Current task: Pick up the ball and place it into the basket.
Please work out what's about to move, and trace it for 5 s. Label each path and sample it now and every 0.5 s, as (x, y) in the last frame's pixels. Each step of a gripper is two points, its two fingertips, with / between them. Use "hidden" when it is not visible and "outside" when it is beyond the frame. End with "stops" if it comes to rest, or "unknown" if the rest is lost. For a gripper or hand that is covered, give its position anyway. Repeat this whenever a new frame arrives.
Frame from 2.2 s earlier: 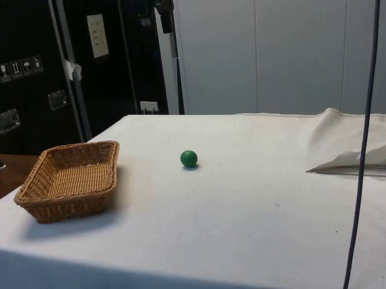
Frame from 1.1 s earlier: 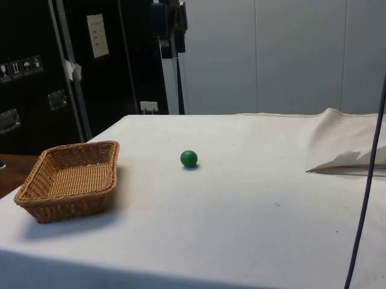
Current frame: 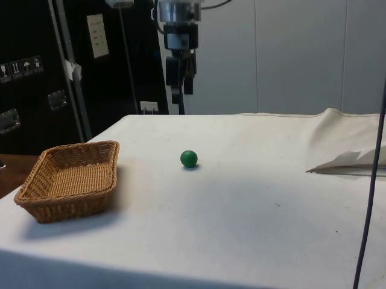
green ball: (189, 159) (189, 159) (189, 159) (189, 159) (189, 159) (186, 156) (176, 142) (165, 125) (153, 108) (138, 98) (119, 103)
robot gripper: (177, 103)/(189, 93) (179, 124)/(190, 113) (179, 144)/(191, 131) (181, 161)/(191, 146) (182, 165)/(190, 154) (181, 162)/(188, 154) (169, 148)/(177, 139) (158, 131)/(167, 123) (145, 114)/(155, 106) (130, 103)/(141, 95) (109, 108)/(121, 100)

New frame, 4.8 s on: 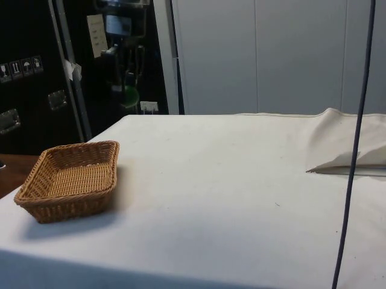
green ball: (128, 98) (104, 110) (83, 138) (62, 166) (63, 191) stops
robot gripper: (119, 103)/(131, 95) (93, 116)/(107, 107) (72, 145)/(86, 135) (51, 175)/(65, 163) (52, 199)/(66, 187) (51, 200)/(68, 188) (47, 189)/(69, 172) (43, 177)/(71, 157) (42, 150)/(71, 133) (58, 135)/(85, 120) (78, 123)/(102, 110)

